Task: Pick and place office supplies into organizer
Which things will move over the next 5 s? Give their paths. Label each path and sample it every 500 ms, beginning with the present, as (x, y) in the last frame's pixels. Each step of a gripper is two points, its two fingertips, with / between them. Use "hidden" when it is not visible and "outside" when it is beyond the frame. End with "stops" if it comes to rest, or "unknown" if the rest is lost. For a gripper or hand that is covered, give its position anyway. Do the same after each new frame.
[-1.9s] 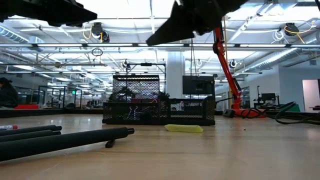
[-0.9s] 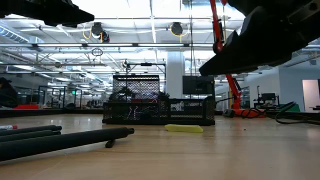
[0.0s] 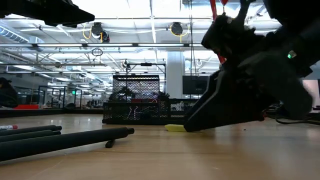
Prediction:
yellow eraser: (184, 129) (184, 129) (183, 129) (164, 103) (146, 77) (134, 76) (133, 85) (134, 95) (133, 100) (132, 102) (132, 107)
robot's right gripper: (183, 120)/(185, 114) (191, 131)/(192, 127) (191, 131)/(191, 130) (182, 103)/(182, 104) (149, 60)/(150, 61) (136, 68)/(137, 68) (137, 78)/(139, 78) (138, 85)/(140, 85) (137, 94)/(138, 94) (136, 95)/(139, 94) (139, 44)/(140, 46)

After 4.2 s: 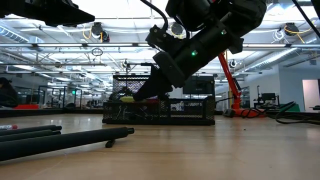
yellow eraser: (133, 100) (132, 104) (131, 108) stops
robot's left gripper: (96, 18)/(95, 18) (96, 18)/(95, 18) (96, 18)/(95, 17) (97, 12)/(96, 12) (110, 40)/(110, 39) (99, 25)/(98, 23) outside (20, 85)/(21, 84) outside (6, 118)/(8, 121) (9, 118)/(10, 121)
robot's right gripper: (137, 95)/(139, 94) (136, 89)/(139, 88) (149, 11)/(149, 11) (197, 13)/(197, 13) (222, 27)/(222, 27) (226, 12)/(226, 13) stops

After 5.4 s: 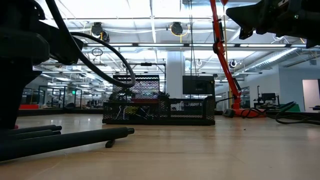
orange pencil: (6, 128) (7, 128) (16, 127) (19, 127) (22, 127) (24, 127) (24, 127) (25, 127) (27, 126) (35, 126) (50, 124)
robot's left gripper: (1, 135)/(2, 141) (10, 135)/(11, 138) (46, 130)/(47, 131) (60, 130)/(62, 132) (50, 129)/(55, 134) (31, 129)/(31, 134) (21, 141)/(19, 148) (23, 143)/(22, 150) (30, 145)/(30, 146) (60, 134)/(60, 135) (84, 124)/(84, 125)

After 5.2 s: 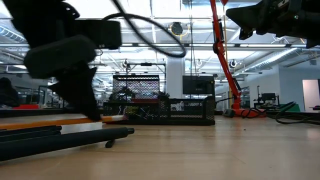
yellow eraser: (131, 110) (131, 110) (131, 110) (131, 110) (131, 110) (131, 110) (129, 110) (125, 110) stops
orange pencil: (59, 123) (119, 66) (146, 7) (152, 41) (155, 64) (153, 80) (146, 82) (142, 79) (140, 72) (137, 67) (137, 66)
black mesh organizer: (155, 104) (155, 104) (155, 104) (155, 104) (155, 104) (155, 104) (151, 104) (145, 103) stops
robot's left gripper: (101, 121)/(102, 121) (165, 44)/(166, 43) outside (176, 25)/(177, 24) (168, 49)/(168, 48) (169, 71)/(170, 70) (168, 67)/(168, 66) (161, 69)/(162, 68) (157, 55)/(157, 54) (151, 45)/(151, 44) (152, 49)/(152, 48)

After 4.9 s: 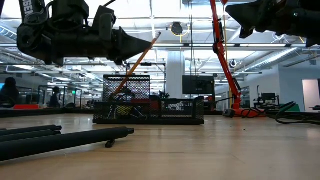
orange pencil: (136, 65) (143, 69) (143, 80) (143, 80) (144, 82) (139, 88) stops
robot's left gripper: (152, 46)/(152, 45) (153, 52)/(153, 52) (154, 67)/(154, 66) (154, 67)/(154, 67) (153, 72)/(154, 70) (152, 53)/(152, 49) (115, 33)/(115, 29) (25, 92)/(20, 92) outside outside outside

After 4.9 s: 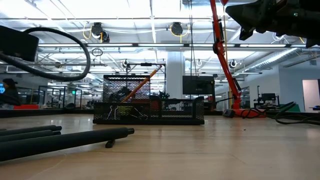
orange pencil: hidden hidden (19, 125) (19, 125) (19, 125) (21, 124) (25, 104) (68, 97) (169, 120) (251, 143) (278, 140)
robot's left gripper: outside (32, 134)/(32, 135) (45, 123)/(48, 126) (26, 122)/(27, 125) (14, 135)/(14, 140) (24, 137)/(24, 137) (48, 120)/(48, 120) (83, 40)/(83, 39) outside outside (93, 36)/(93, 36)

